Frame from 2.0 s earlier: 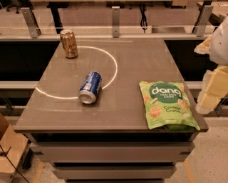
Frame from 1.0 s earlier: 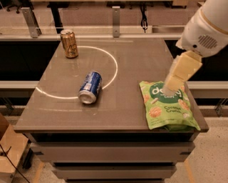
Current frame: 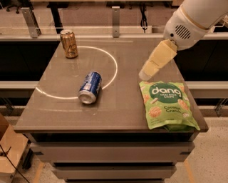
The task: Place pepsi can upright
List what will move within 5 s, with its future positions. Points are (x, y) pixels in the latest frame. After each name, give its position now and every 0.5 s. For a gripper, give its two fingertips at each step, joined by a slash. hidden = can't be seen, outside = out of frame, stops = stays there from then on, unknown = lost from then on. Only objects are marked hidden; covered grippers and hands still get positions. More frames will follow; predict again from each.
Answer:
robot gripper with yellow fingers: (143, 77)/(165, 41) (126, 75)/(150, 43) (104, 72)/(134, 49) (82, 71)/(116, 53) (83, 72)/(118, 56) (77, 74)/(116, 64) (72, 75)/(114, 72) (68, 77)/(110, 76) (68, 82)/(108, 79) (77, 83)/(103, 79) (80, 76)/(101, 72)

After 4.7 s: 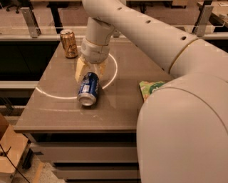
blue pepsi can: (89, 89) (91, 82) (95, 73) (99, 67) (101, 63) (102, 60) (103, 60) (103, 61) (102, 61) (101, 60) (101, 60)
robot gripper with yellow fingers: (78, 82)/(100, 78) (81, 73)/(102, 70) (85, 64)/(104, 61) (88, 56)/(104, 53) (89, 54)/(102, 48) (90, 52)/(99, 44) (90, 52)/(97, 42) (89, 55)/(95, 42) (87, 57)/(92, 42) (88, 56)/(93, 40) (89, 56)/(94, 40)

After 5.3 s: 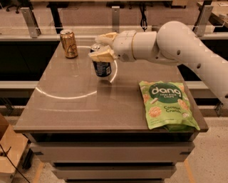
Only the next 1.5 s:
blue pepsi can: (101, 60) (102, 63) (104, 66) (105, 68)
robot gripper with yellow fingers: (89, 55)/(95, 40) (90, 60)/(99, 39) (90, 64)/(103, 38) (90, 67)/(106, 38)

